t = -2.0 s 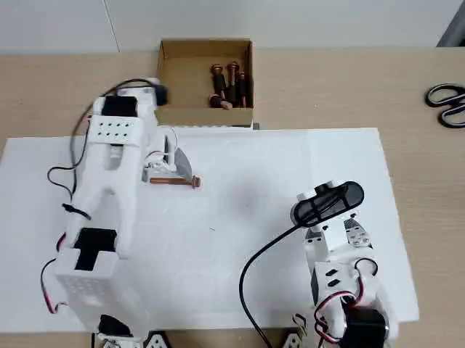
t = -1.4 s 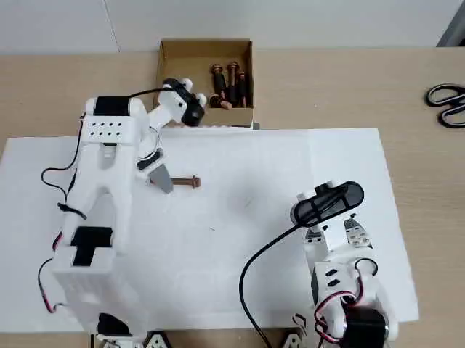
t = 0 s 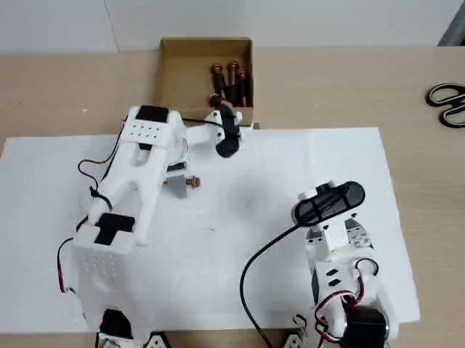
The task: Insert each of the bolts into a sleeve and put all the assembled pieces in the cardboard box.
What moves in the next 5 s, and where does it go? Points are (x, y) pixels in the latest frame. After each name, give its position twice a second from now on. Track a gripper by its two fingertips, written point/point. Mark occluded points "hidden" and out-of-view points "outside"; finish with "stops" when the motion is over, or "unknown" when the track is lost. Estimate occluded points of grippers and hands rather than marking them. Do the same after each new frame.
copper bolt: (175, 181) hidden hidden hidden (166, 139) (153, 120) (143, 154) (150, 177) (178, 199) (172, 219) (168, 228)
left gripper: (174, 171)/(182, 198) (176, 169)/(180, 187) (176, 165)/(179, 175) (172, 151)/(176, 160) (161, 133)/(170, 139) (147, 106)/(162, 106) (128, 147)/(143, 145) (137, 175)/(150, 172) (165, 194)/(177, 192) (165, 207)/(177, 207) (164, 214)/(175, 215)
right gripper: (312, 208)/(328, 204) (312, 208)/(328, 204) (312, 208)/(328, 204) (313, 208)/(329, 204) (316, 208)/(332, 204) (331, 217)/(347, 214) (318, 211)/(334, 207) (273, 219)/(288, 210) (256, 224)/(270, 214) (262, 222)/(276, 212) (265, 220)/(279, 211)

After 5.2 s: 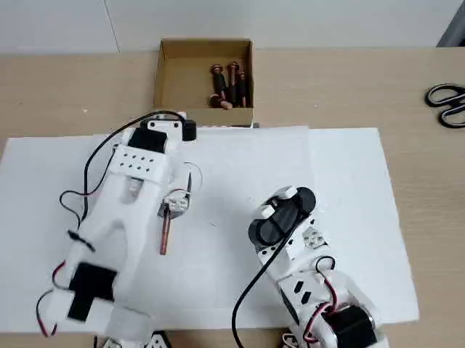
copper bolt: (167, 229) (162, 233) (161, 233) (163, 233) (158, 210) (151, 181) (138, 166) (142, 191) (173, 202) (185, 209) (193, 215)
black sleeve: hidden hidden hidden hidden hidden hidden (240, 231) (224, 228) (214, 231) (211, 231) (209, 230)
left gripper: (163, 215)/(174, 217) (159, 220)/(171, 223) (159, 224)/(171, 228) (161, 225)/(172, 228) (156, 199)/(168, 202) (144, 165)/(158, 166) (126, 154)/(141, 149) (129, 188)/(142, 179) (158, 196)/(171, 188) (171, 201)/(184, 194) (180, 206)/(193, 199)
right gripper: (265, 220)/(280, 210) (265, 220)/(280, 210) (265, 220)/(280, 210) (265, 220)/(280, 210) (265, 220)/(280, 210) (265, 220)/(280, 210) (232, 235)/(246, 223) (216, 233)/(230, 221) (205, 235)/(219, 221) (201, 233)/(213, 219) (199, 231)/(209, 217)

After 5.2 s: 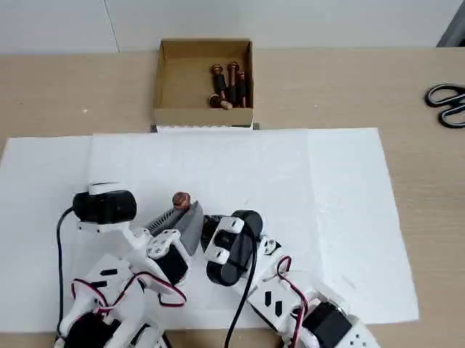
copper bolt: (196, 217) (204, 225) (213, 232) hidden (226, 224) (248, 212) (276, 196) (278, 196) (279, 196) (276, 175) (271, 139)
black sleeve: (209, 230) hidden hidden hidden (224, 220) (246, 208) (275, 193) (277, 192) (278, 192) (275, 171) (270, 136)
left gripper: (183, 208)/(197, 202) (188, 211)/(207, 211) (192, 211)/(219, 219) (186, 203)/(209, 207) (163, 196)/(173, 197) (155, 200)/(162, 201) (152, 206)/(159, 207) (132, 203)/(139, 203) (125, 202)/(132, 202) stops
right gripper: (198, 231)/(208, 217) (200, 229)/(210, 214) (201, 228)/(211, 213) (201, 230)/(211, 215) (212, 224)/(224, 211) (236, 209)/(251, 199) (263, 193)/(280, 186) (265, 190)/(282, 184) (265, 190)/(282, 184) (261, 169)/(279, 163) (255, 133)/(275, 128)

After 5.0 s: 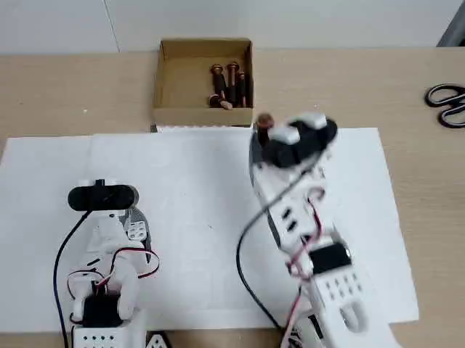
copper bolt: (271, 139) (250, 123) (229, 107) (212, 95) (211, 98) (209, 101) stops
black sleeve: (270, 136) (248, 121) (226, 106) (208, 94) (207, 97) (206, 99) stops
copper bolt with black sleeve: (220, 102) hidden hidden hidden hidden hidden (212, 109) stops
right gripper: (255, 133)/(275, 128) (237, 117)/(260, 108) (219, 101)/(245, 89) (209, 88)/(236, 75) (229, 88)/(252, 79) (250, 88)/(267, 82) (279, 98)/(291, 96) (318, 126)/(327, 126) (337, 157)/(345, 157) (326, 188)/(334, 187) (320, 206)/(327, 205)

